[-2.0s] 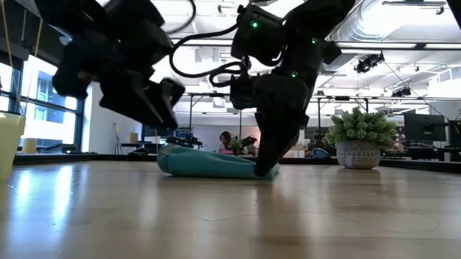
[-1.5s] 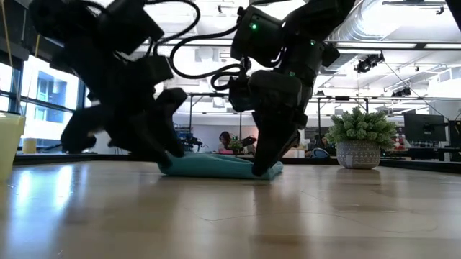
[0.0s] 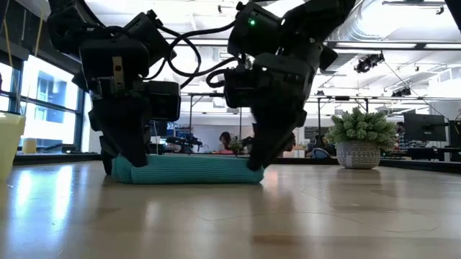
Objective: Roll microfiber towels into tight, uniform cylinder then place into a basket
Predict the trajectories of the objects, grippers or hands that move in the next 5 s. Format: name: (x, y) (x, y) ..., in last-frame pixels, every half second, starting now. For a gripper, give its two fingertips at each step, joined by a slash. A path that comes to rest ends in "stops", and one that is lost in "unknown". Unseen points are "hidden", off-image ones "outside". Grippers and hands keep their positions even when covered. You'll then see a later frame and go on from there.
teal microfiber towel: (187, 169) (187, 169) (187, 170) (184, 169) (181, 165) (178, 168) (176, 168) (176, 167) (176, 166) stops
robot's left gripper: (134, 170)/(134, 169) (138, 173)/(138, 172) (136, 173)/(136, 173) (132, 170)/(132, 169) (111, 153)/(111, 151) (121, 165)/(121, 164) (123, 179)/(123, 179) stops
robot's right gripper: (251, 171)/(252, 175) (257, 151)/(249, 149) (257, 165)/(248, 157) (258, 196)/(253, 191) (257, 184)/(257, 184) (245, 172)/(245, 172) (262, 167)/(257, 172) (258, 156)/(247, 151) (253, 153)/(245, 147) (243, 174)/(228, 157) (227, 158)/(216, 141)

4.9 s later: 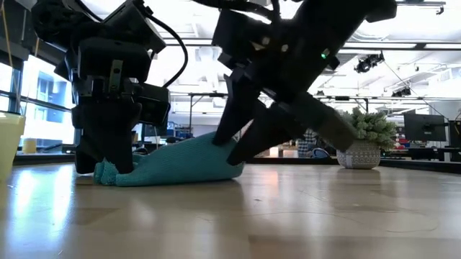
teal microfiber towel: (174, 163) (174, 163) (174, 164) (173, 168) (172, 167) (175, 157) (176, 156) (183, 163) (183, 170) (155, 169) (138, 168)
robot's left gripper: (120, 179)/(120, 178) (119, 179)/(120, 178) (120, 179)/(120, 178) (119, 179)/(119, 177) (122, 172)/(122, 169) (115, 123)/(109, 107) (131, 94)/(115, 90) (152, 127)/(128, 135) (156, 164)/(145, 171) (93, 167)/(92, 166) (75, 180)/(75, 178)
robot's right gripper: (230, 161)/(218, 143) (230, 169)/(219, 152) (225, 146)/(214, 130) (232, 169)/(221, 155) (241, 188)/(233, 176) (245, 190)/(245, 190) (243, 185)/(243, 185) (242, 184)/(242, 184) (237, 181)/(237, 181) (235, 172)/(235, 172) (235, 175)/(235, 178)

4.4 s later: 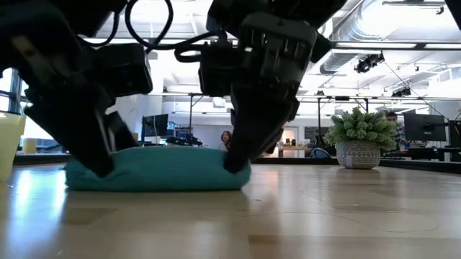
teal microfiber towel: (158, 169) (140, 169) (132, 167) (132, 167) (131, 167) (127, 169) (124, 168) (121, 163) (120, 164) (123, 168) (121, 169)
robot's left gripper: (100, 171)/(99, 170) (83, 170)/(83, 168) (78, 184)/(78, 182) (76, 182)/(76, 181) (74, 182)/(74, 181) (75, 181)/(75, 179) (77, 157)/(73, 144) (88, 75)/(71, 57) (103, 105)/(69, 93) (104, 163)/(73, 170) (87, 169)/(83, 169)
robot's right gripper: (239, 177)/(239, 177) (224, 171)/(224, 173) (247, 118)/(236, 127) (205, 123)/(193, 120) (191, 158)/(180, 145) (198, 186)/(189, 169) (213, 206)/(210, 198) (212, 208)/(212, 208) (195, 186)/(195, 186) (193, 184)/(193, 184) (193, 183)/(193, 183)

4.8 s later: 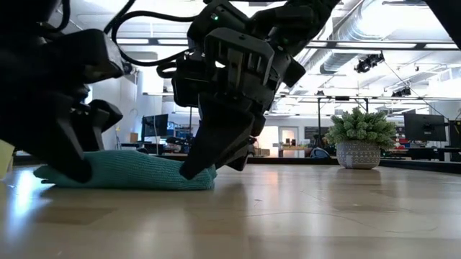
teal microfiber towel: (124, 170) (117, 168) (110, 166) (107, 165) (106, 165) (104, 164) (104, 163) (103, 164) (101, 165) (99, 166) (108, 162)
robot's left gripper: (99, 170)/(81, 172) (64, 160)/(61, 159) (45, 173)/(43, 171) (51, 176)/(50, 174) (57, 175)/(56, 174) (61, 174)/(59, 172) (61, 174)/(60, 172) (63, 172)/(62, 170) (55, 170)/(54, 167) (53, 159)/(46, 148) (75, 99)/(53, 77)
robot's right gripper: (192, 183)/(192, 183) (197, 168)/(197, 168) (230, 154)/(223, 153) (200, 121)/(190, 116) (190, 145)/(187, 141) (189, 167)/(186, 159) (171, 148)/(168, 138) (172, 155)/(170, 144) (173, 187)/(172, 174) (188, 194)/(189, 193) (201, 203)/(201, 203)

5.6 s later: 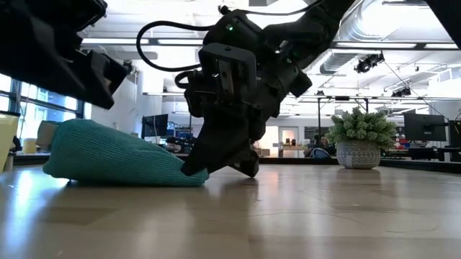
teal microfiber towel: (117, 157) (124, 168) (130, 168) (212, 161) (203, 164) (181, 163) (176, 161) (175, 162) stops
robot's left gripper: (108, 88)/(84, 78) (104, 151)/(74, 163) (99, 159)/(91, 163) (190, 150)/(188, 151) (176, 163)/(176, 163) (151, 156)/(151, 155) (140, 169)/(140, 168) (140, 169)/(140, 169) (140, 169)/(140, 169) (136, 165)/(135, 162) (98, 135)/(93, 129)
robot's right gripper: (198, 192)/(198, 192) (198, 192)/(199, 192) (194, 184)/(195, 185) (250, 172)/(250, 172) (251, 169)/(251, 169) (234, 158)/(234, 159) (228, 127)/(230, 134) (226, 123)/(222, 122) (221, 164)/(216, 157) (222, 193)/(219, 183) (219, 188)/(219, 188)

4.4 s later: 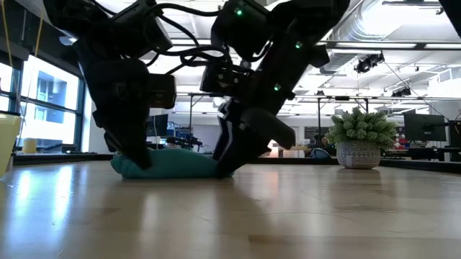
teal microfiber towel: (173, 164) (172, 161) (172, 159) (173, 160) (174, 163) (174, 163) (174, 163) (174, 165) (171, 157) (169, 156) (170, 161)
robot's left gripper: (139, 168)/(139, 166) (99, 146)/(94, 141) (147, 103)/(143, 99) (163, 140)/(155, 143) (143, 171)/(138, 176) (142, 171)/(140, 173) (144, 170)/(143, 172) (144, 168)/(142, 171) (152, 128)/(142, 130) (150, 113)/(140, 118) (187, 119)/(183, 125)
robot's right gripper: (222, 190)/(217, 180) (219, 187)/(219, 187) (221, 181)/(221, 181) (221, 179)/(221, 181) (218, 157)/(217, 163) (224, 130)/(219, 127) (203, 152)/(197, 138) (215, 182)/(214, 173) (213, 182)/(213, 182) stops

